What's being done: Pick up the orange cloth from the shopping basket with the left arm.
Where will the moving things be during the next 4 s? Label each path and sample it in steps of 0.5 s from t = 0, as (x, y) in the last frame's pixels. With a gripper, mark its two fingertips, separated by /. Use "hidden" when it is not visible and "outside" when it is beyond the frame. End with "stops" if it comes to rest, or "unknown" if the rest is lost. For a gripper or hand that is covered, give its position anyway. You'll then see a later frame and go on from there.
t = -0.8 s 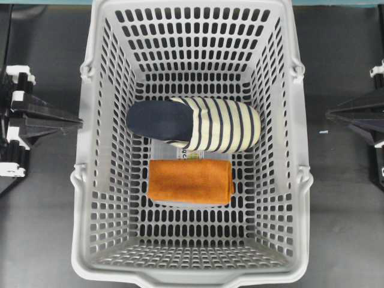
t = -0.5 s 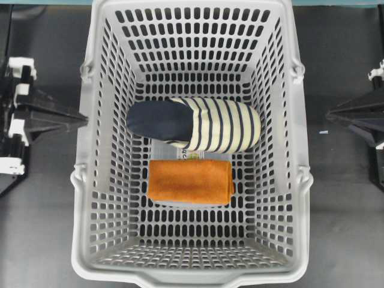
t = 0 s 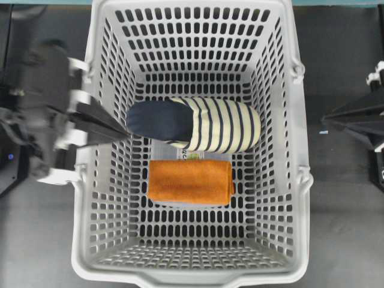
orange cloth: (190, 181) (190, 181) (190, 181) (190, 181) (191, 182) (191, 177) (193, 170) (195, 163) (197, 156)
robot's left gripper: (134, 131)/(134, 136) (175, 143)/(175, 148) (188, 132)/(187, 183) (198, 154)/(196, 200) (198, 160)/(196, 202) (195, 174)/(194, 186) (204, 152)/(204, 167) (202, 141)/(201, 158) (201, 141)/(201, 158)
robot's right gripper: (339, 119)/(338, 110) (342, 142)/(336, 89) (343, 143)/(337, 91) (346, 142)/(339, 90) (346, 141)/(340, 90) (346, 141)/(339, 90) (352, 139)/(345, 87) (357, 138)/(350, 86) (360, 137)/(352, 85)

